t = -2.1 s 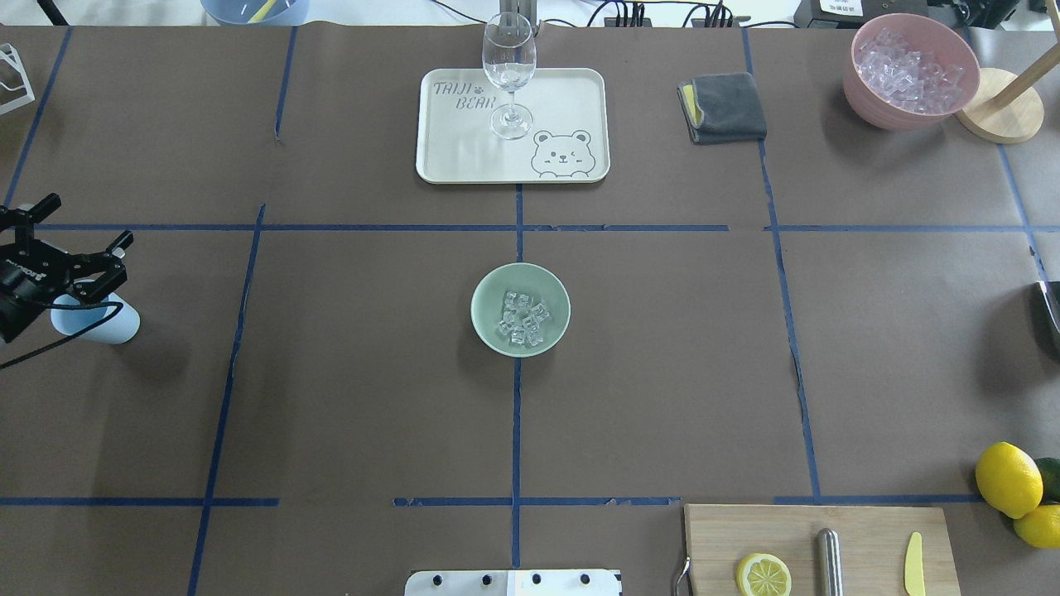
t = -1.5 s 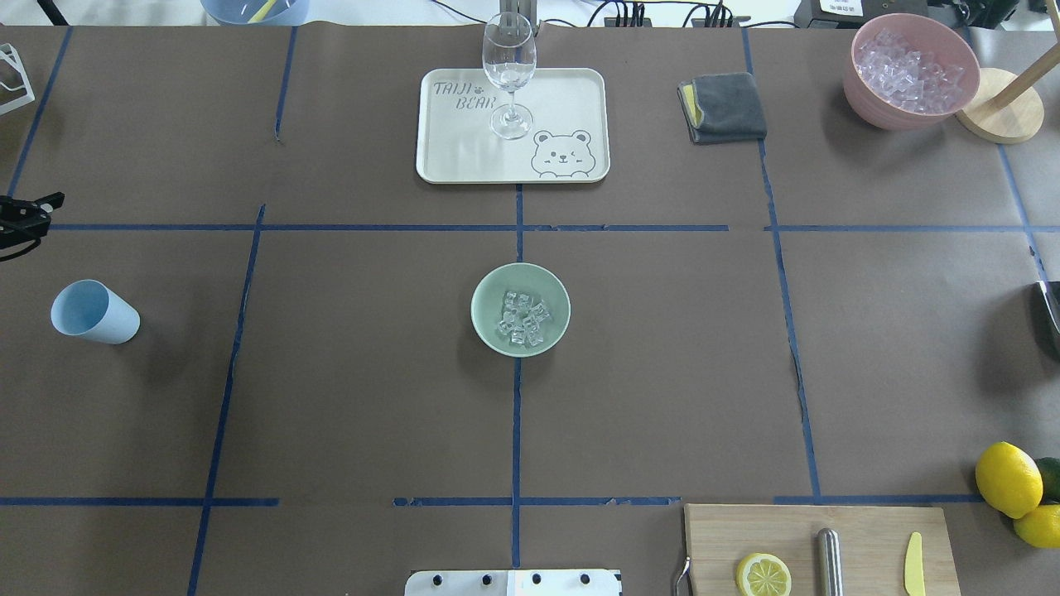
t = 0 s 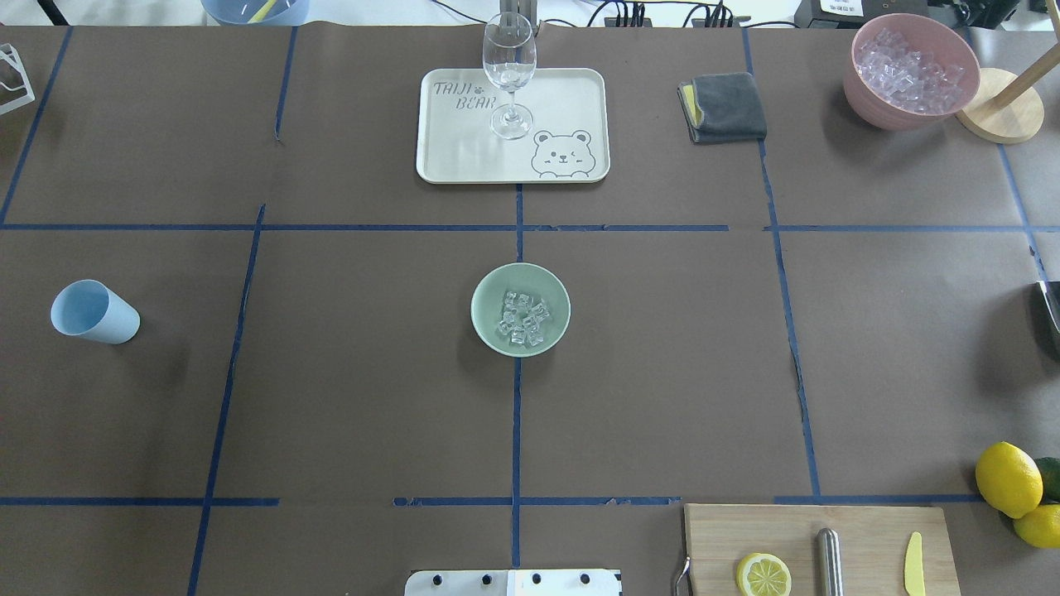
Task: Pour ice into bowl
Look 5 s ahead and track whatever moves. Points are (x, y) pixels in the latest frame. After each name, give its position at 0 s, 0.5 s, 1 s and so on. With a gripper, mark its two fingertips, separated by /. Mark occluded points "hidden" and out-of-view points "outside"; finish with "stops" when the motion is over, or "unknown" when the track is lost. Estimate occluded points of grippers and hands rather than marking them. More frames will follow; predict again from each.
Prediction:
green bowl with ice cubes: (520, 310) (520, 310) (520, 310) (520, 310) (520, 310) (520, 310) (520, 310) (519, 310) (516, 301) (555, 274) (660, 256)
robot's right gripper: outside (986, 215)/(1047, 196) (774, 249)/(835, 239) (625, 279)/(692, 275) (553, 287)/(617, 288) (546, 298)/(598, 299) (552, 305)/(583, 306) (553, 309)/(576, 310) (562, 304)/(565, 304) (594, 279)/(597, 279) (702, 244)/(705, 244)

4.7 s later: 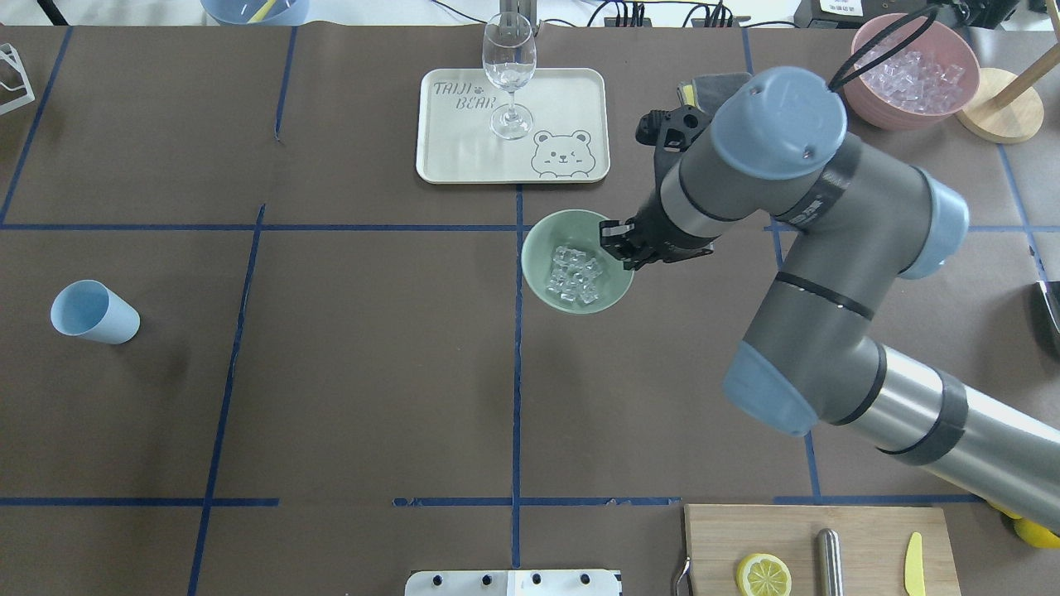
green bowl with ice cubes: (576, 262) (712, 253) (795, 287) (840, 309) (854, 315) stops
robot's right gripper: (627, 263)/(630, 263) (755, 247)/(758, 246) (849, 286)/(852, 286) (888, 313)/(890, 313) (890, 311)/(904, 310) (901, 280)/(948, 282) (1004, 251)/(1058, 245) outside outside outside outside

